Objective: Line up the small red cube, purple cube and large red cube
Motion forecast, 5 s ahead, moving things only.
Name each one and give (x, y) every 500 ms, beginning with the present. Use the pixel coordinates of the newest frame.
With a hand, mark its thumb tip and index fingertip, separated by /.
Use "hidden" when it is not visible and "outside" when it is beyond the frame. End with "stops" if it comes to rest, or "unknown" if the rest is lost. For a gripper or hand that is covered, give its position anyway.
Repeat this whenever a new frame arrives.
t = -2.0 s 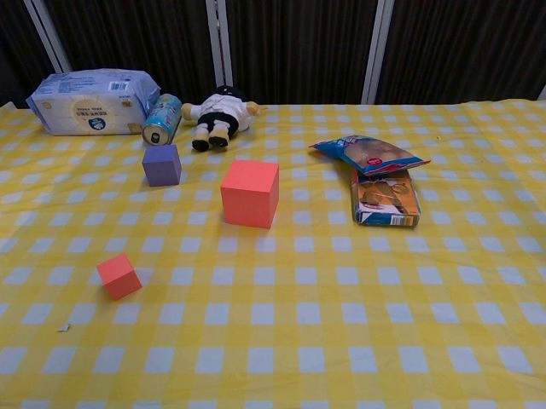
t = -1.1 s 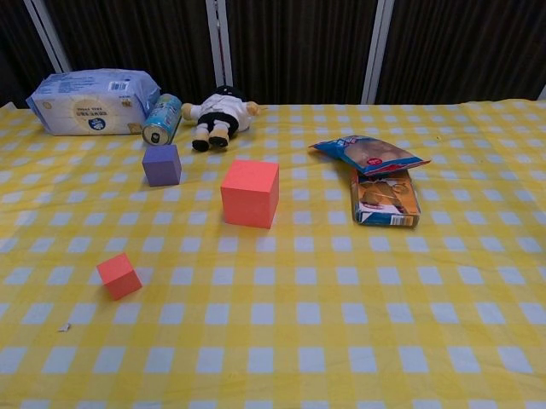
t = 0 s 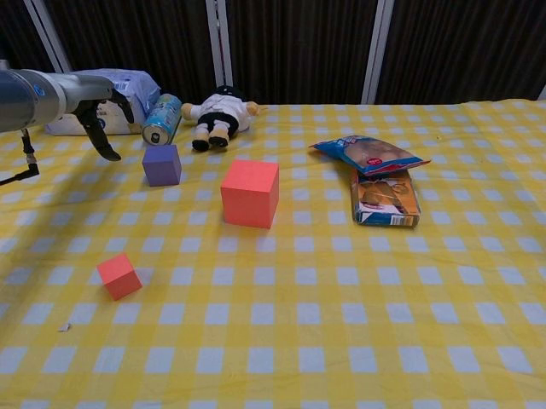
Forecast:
purple cube: (162, 165) (162, 165) (163, 170) (179, 170) (191, 186) (200, 189) (209, 194) (213, 195) stops
robot hand: (119, 158)/(131, 122) (142, 171)/(156, 141) (157, 181)/(164, 150) (171, 181)/(181, 148) (183, 197)/(195, 163) (192, 199)/(205, 166) (201, 204)/(214, 171) (206, 206)/(219, 172) (193, 206)/(209, 172) (127, 203)/(153, 165) (101, 229)/(148, 188)

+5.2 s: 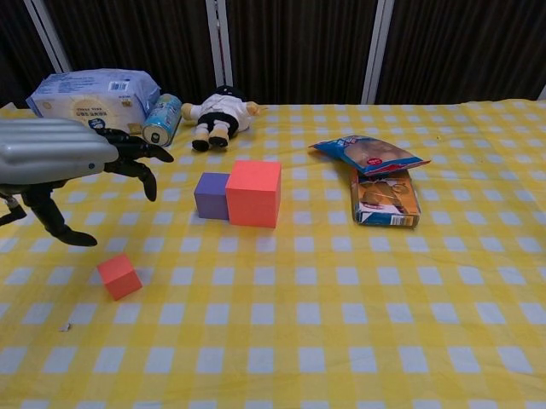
small red cube: (119, 276) (119, 276) (115, 279) (108, 251) (119, 201) (141, 169) (167, 183) (181, 191) (183, 195) stops
robot hand: (96, 243)/(153, 200) (78, 277)/(139, 239) (88, 286)/(130, 260) (91, 257)/(118, 237) (107, 207)/(123, 186) (135, 175)/(140, 153) (163, 189)/(166, 168) (178, 196)/(180, 176) (171, 195)/(178, 164) (155, 196)/(168, 157) (129, 209)/(148, 184)

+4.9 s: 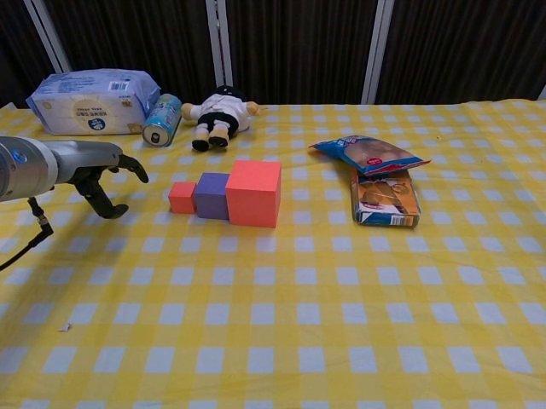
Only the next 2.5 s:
robot hand: (127, 207)/(146, 181) (136, 219)/(155, 194) (149, 226)/(167, 202) (160, 229)/(176, 204) (156, 232)/(175, 199) (126, 228)/(152, 165)

